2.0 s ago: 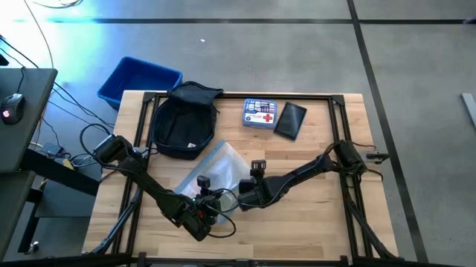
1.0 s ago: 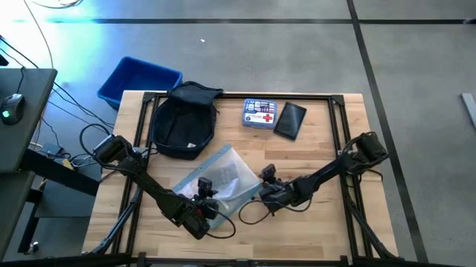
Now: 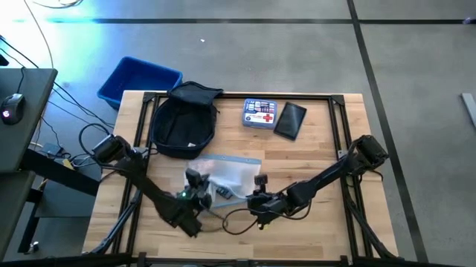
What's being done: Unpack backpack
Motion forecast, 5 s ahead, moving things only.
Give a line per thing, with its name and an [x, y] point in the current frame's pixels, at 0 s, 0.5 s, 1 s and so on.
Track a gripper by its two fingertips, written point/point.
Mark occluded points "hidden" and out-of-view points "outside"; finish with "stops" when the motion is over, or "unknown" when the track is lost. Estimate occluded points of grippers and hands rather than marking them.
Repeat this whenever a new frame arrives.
clear zip pouch with blue trim: [222, 180] [221, 182] [221, 182] [221, 182] [221, 180] [223, 178] [232, 178] [238, 179] [245, 179] stops
robot's left gripper: [209, 175]/[210, 179] [216, 208]/[216, 214] [241, 208]/[242, 215] [247, 198]/[249, 205] [246, 193]/[246, 193] [231, 193]/[231, 193] [211, 205]/[211, 205] [203, 213]/[203, 213] [194, 214]/[194, 214] [202, 222]/[202, 222] [212, 230]/[212, 230]
robot's right gripper: [247, 198]/[247, 197] [246, 200]/[246, 200] [244, 201]/[244, 201] [243, 200]/[243, 200] [243, 197]/[243, 197] [251, 198]/[251, 198] [267, 192]/[267, 192] [277, 191]/[277, 191] [281, 184]/[281, 184] [280, 191]/[281, 183] [268, 204]/[268, 194]

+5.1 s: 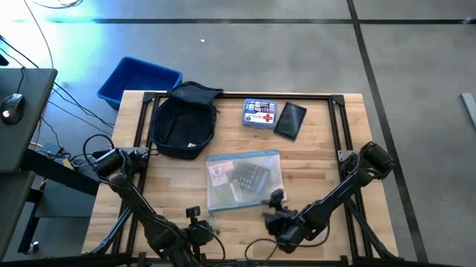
clear zip pouch with blue trim: [245, 179] [245, 179] [248, 185] [251, 190] [252, 191] [253, 195] [257, 206] [259, 214] [260, 217] [253, 207] [237, 201]
small black backpack: [185, 121] [185, 121] [185, 121] [185, 121] [186, 121] [188, 129] [194, 158] [196, 175] [195, 174] [192, 172] [185, 170]
robot's left gripper: [212, 230]/[212, 230] [212, 227]/[212, 227] [202, 195]/[202, 195] [204, 177]/[206, 181] [182, 134]/[183, 135] [190, 160]/[190, 160] [210, 194]/[210, 194] [209, 207]/[208, 211] [220, 217]/[217, 226] [227, 211]/[226, 222] [225, 205]/[225, 205]
robot's right gripper: [262, 212]/[261, 201] [252, 205]/[250, 197] [251, 191]/[251, 191] [259, 204]/[259, 204] [258, 207]/[258, 207] [259, 210]/[259, 210] [263, 221]/[263, 221] [263, 223]/[263, 223] [264, 207]/[264, 207] [263, 206]/[263, 206] [257, 198]/[257, 198]

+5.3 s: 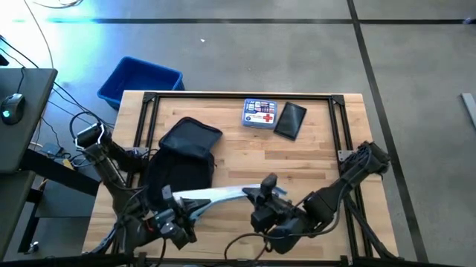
clear zip pouch with blue trim: [227, 197] [227, 211] [227, 212] [226, 203] [180, 187] [178, 189] [181, 177] [184, 164] [186, 153] [185, 148] [187, 159]
small black backpack: [181, 168] [181, 168] [181, 168] [181, 168] [181, 168] [181, 168] [181, 160] [182, 151] [182, 143] [182, 138] [192, 144]
robot's left gripper: [211, 202]/[211, 202] [211, 202]/[211, 202] [212, 200]/[212, 200] [214, 194]/[214, 194] [204, 183]/[204, 183] [188, 193]/[188, 193] [189, 191]/[189, 191] [195, 182]/[195, 182] [196, 169]/[196, 169] [189, 159]/[189, 159] [192, 191]/[192, 191]
robot's right gripper: [244, 189]/[244, 189] [247, 206]/[247, 206] [263, 218]/[261, 203] [262, 205]/[262, 205] [217, 193]/[217, 193] [187, 176]/[187, 176] [191, 147]/[191, 147] [190, 137]/[190, 137] [192, 129]/[192, 129] [195, 128]/[195, 128] [210, 162]/[210, 162]

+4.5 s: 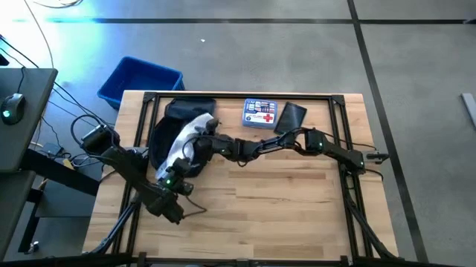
clear zip pouch with blue trim: [185, 148] [187, 159] [192, 172] [193, 175] [196, 174] [213, 198] [222, 216] [220, 221] stops
small black backpack: [182, 138] [192, 144] [190, 159] [192, 159] [202, 150] [221, 170] [232, 183] stops
robot's left gripper: [189, 159]/[189, 159] [192, 191]/[192, 191] [200, 196]/[200, 196] [205, 188]/[205, 188] [197, 210]/[197, 214] [200, 203]/[201, 208] [204, 178]/[205, 182] [214, 170]/[214, 176] [214, 174]/[215, 180] [216, 177]/[217, 182] [221, 177]/[222, 182]
robot's right gripper: [195, 128]/[195, 128] [210, 162]/[210, 162] [209, 169]/[209, 169] [210, 165]/[210, 165] [226, 175]/[223, 168] [242, 199]/[239, 195] [254, 215]/[251, 211] [253, 221]/[251, 217] [251, 217]/[249, 213] stops

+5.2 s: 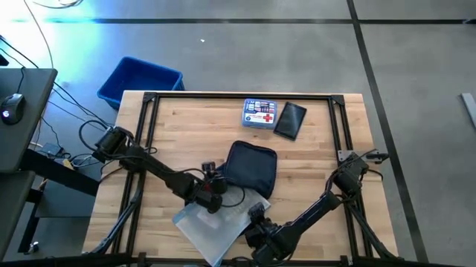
clear zip pouch with blue trim: [219, 222] [219, 220] [222, 222] [222, 223] [221, 224] [219, 223] [210, 213] [206, 217] [202, 216] [199, 219] [196, 222]
small black backpack: [234, 186] [236, 184] [237, 187] [235, 189] [234, 190] [233, 189] [222, 182] [217, 185] [211, 185] [214, 184] [219, 182]
robot's left gripper: [224, 179]/[224, 184] [225, 169]/[225, 171] [228, 185]/[228, 185] [224, 181]/[224, 181] [222, 182]/[222, 182] [222, 184]/[222, 184] [222, 187]/[222, 187] [223, 198]/[223, 198] [217, 194]/[217, 194] [197, 164]/[199, 168] [210, 179]/[210, 182]
robot's right gripper: [251, 216]/[249, 212] [249, 214]/[248, 210] [247, 199]/[247, 197] [254, 206]/[253, 203] [248, 231]/[244, 226] [239, 209]/[232, 201] [224, 190]/[224, 189] [224, 191]/[224, 191] [216, 193]/[216, 193] [225, 207]/[225, 207] [214, 207]/[214, 207]

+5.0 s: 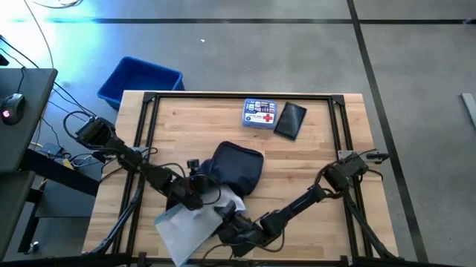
clear zip pouch with blue trim: [196, 222] [192, 213] [193, 211] [200, 216] [208, 221] [209, 223] [202, 223] [194, 219] [194, 213] [196, 214] [195, 218]
small black backpack: [219, 182] [210, 181] [212, 179] [217, 183] [222, 187] [224, 189] [224, 191] [223, 192] [221, 186] [221, 185] [221, 189]
robot's left gripper: [210, 179]/[210, 182] [218, 194]/[218, 197] [214, 189]/[214, 192] [209, 179]/[210, 186] [206, 162]/[208, 170] [218, 168]/[218, 172] [222, 174]/[222, 178] [225, 179]/[225, 183] [226, 186]/[225, 190] stops
robot's right gripper: [214, 207]/[214, 207] [214, 197]/[214, 197] [224, 191]/[224, 191] [235, 215]/[235, 215] [236, 216]/[236, 216] [233, 215]/[233, 215] [224, 209]/[224, 209] [218, 208]/[218, 208] [222, 194]/[222, 194] [223, 196]/[221, 191] [230, 216]/[225, 207]

